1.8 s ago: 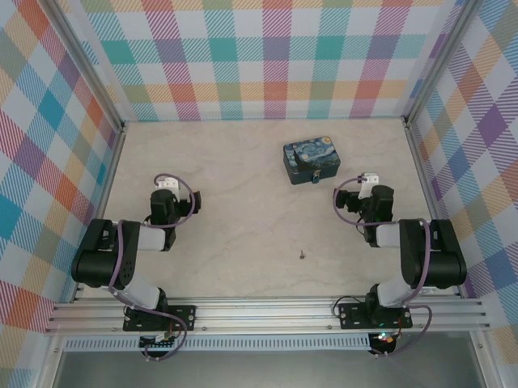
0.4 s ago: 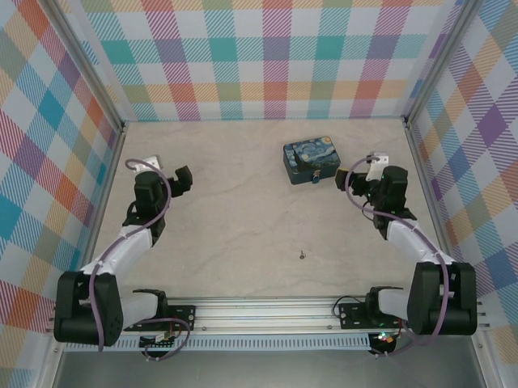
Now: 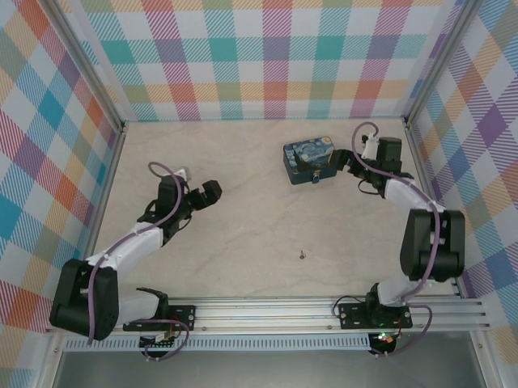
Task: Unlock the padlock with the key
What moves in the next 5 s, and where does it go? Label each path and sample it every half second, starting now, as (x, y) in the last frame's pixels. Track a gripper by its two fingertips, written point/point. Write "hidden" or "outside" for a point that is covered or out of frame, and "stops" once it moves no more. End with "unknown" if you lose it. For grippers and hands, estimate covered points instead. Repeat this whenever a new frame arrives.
blue Starry Night tin box: (312, 160) (312, 160) (312, 160) (306, 163) (291, 175) (276, 188) stops
small blue padlock: (316, 178) (316, 178) (316, 178) (307, 182) (290, 194) (275, 208) stops
robot's left gripper: (194, 196)/(216, 186) (229, 186)/(250, 178) (263, 171)/(281, 162) (281, 162)/(297, 154) (267, 177)/(285, 169) (248, 189)/(269, 181) (222, 185)/(244, 177) (212, 194)/(235, 186) (209, 197)/(231, 188) stops
robot's right gripper: (333, 157)/(353, 164) (327, 146)/(345, 154) (319, 150)/(335, 158) (313, 159)/(328, 166) (299, 175)/(315, 180) (285, 192)/(302, 197) (300, 210)/(319, 214) (297, 255)/(313, 256) (298, 255)/(309, 254) (303, 257)/(313, 256) (303, 256)/(311, 255)

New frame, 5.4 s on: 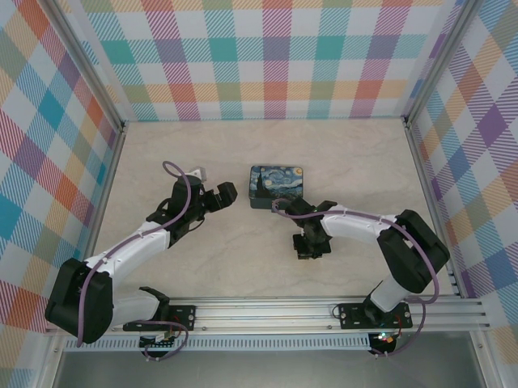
robot's left gripper: (208, 197)/(231, 188) (209, 196)/(232, 187) (218, 194)/(236, 182) (237, 197)/(240, 176) (257, 197)/(253, 176) (258, 193)/(254, 179) (257, 191)/(255, 182) (256, 190)/(256, 185) (256, 187)/(256, 187) (252, 159)/(252, 159) (263, 161)/(264, 161)
robot's right gripper: (303, 257)/(308, 256) (303, 256)/(304, 256) (294, 240)/(294, 240) (276, 203)/(277, 203) (253, 184)/(253, 184) (252, 186)/(252, 186) (255, 189)/(256, 189) (256, 190)/(256, 190) (258, 190)/(260, 190) (265, 184)/(274, 181) (256, 181)/(262, 176)

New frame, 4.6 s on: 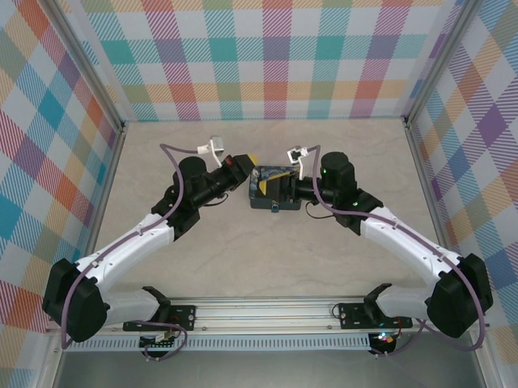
small metal key: (256, 172) (259, 173) (262, 173) (265, 174) (267, 177) (267, 180) (266, 180) (265, 179) hidden hidden hidden
robot's left gripper: (256, 159)/(256, 159) (264, 161)/(264, 161) (265, 160)/(265, 160) (260, 162)/(267, 160) (264, 164)/(271, 165) (271, 168)/(271, 168) (270, 168)/(271, 168) (270, 167)/(270, 167) (270, 166)/(270, 166) (263, 167)/(271, 168) (248, 192)/(265, 190)
robot's right gripper: (261, 184)/(269, 180) (257, 180)/(262, 176) (261, 176)/(262, 176) (268, 179)/(268, 179) (267, 183)/(267, 183) (265, 184)/(265, 183) (268, 183)/(270, 179) (266, 182)/(267, 181) (265, 181)/(266, 181) (267, 183)/(267, 183) (294, 188)/(295, 188)

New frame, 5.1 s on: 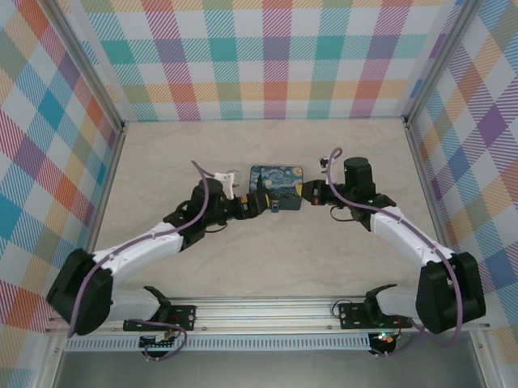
blue Starry Night tin box: (276, 188) (276, 188) (277, 186) (278, 183) (280, 182) (281, 182) (281, 182) (283, 180) stops
robot's left gripper: (249, 201)/(267, 199) (259, 207)/(277, 206) (261, 205)/(278, 204) (259, 199)/(275, 196) (265, 198)/(279, 198) (272, 202)/(284, 201) (273, 202)/(282, 200) stops
robot's right gripper: (297, 189)/(298, 189) (291, 189)/(291, 189) (289, 186)/(289, 186) (288, 186)/(288, 186) (288, 186)/(288, 186) (287, 186)/(288, 186) (287, 186)/(288, 186) (287, 186)/(288, 186) (287, 186)/(288, 186) (288, 186)/(288, 187) (294, 184)/(295, 184)

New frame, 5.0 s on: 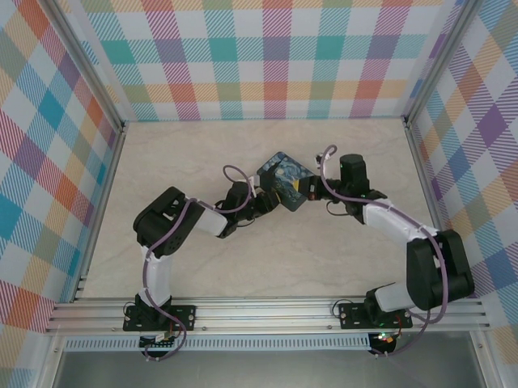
robot's left gripper: (275, 201)/(279, 199) (279, 204)/(282, 201) stops
robot's right gripper: (295, 185)/(295, 185) (294, 222)/(294, 222) (294, 221)/(294, 221) (292, 218)/(292, 218) (292, 217)/(292, 217) (292, 218)/(292, 217) (292, 219)/(292, 219) (291, 217)/(291, 217) (290, 216)/(290, 216) (289, 213)/(289, 213) (288, 210)/(288, 210)

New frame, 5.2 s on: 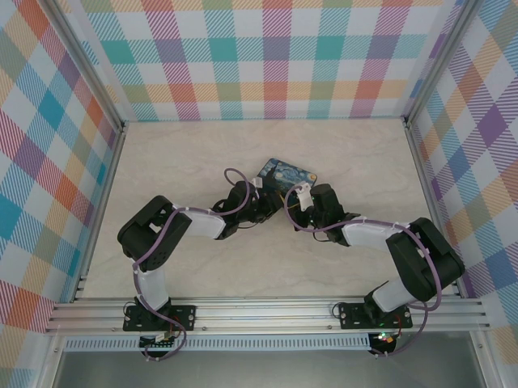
small blue padlock: hidden hidden (278, 206) (278, 209) (278, 212) (277, 214) (277, 214) (277, 215) (278, 216) (278, 217) hidden
robot's left gripper: (282, 205)/(285, 203) (279, 212)/(286, 207) (264, 213)/(274, 202) (268, 216)/(275, 207) (274, 214)/(277, 209) stops
robot's right gripper: (288, 210)/(288, 210) (288, 215)/(288, 215) (286, 219)/(286, 218) (282, 221)/(282, 221) (279, 220)/(279, 220) (279, 219)/(280, 219) (284, 214)/(293, 216) (282, 221)/(295, 208) (287, 236)/(293, 216) (283, 232)/(286, 220) (283, 221)/(285, 215)

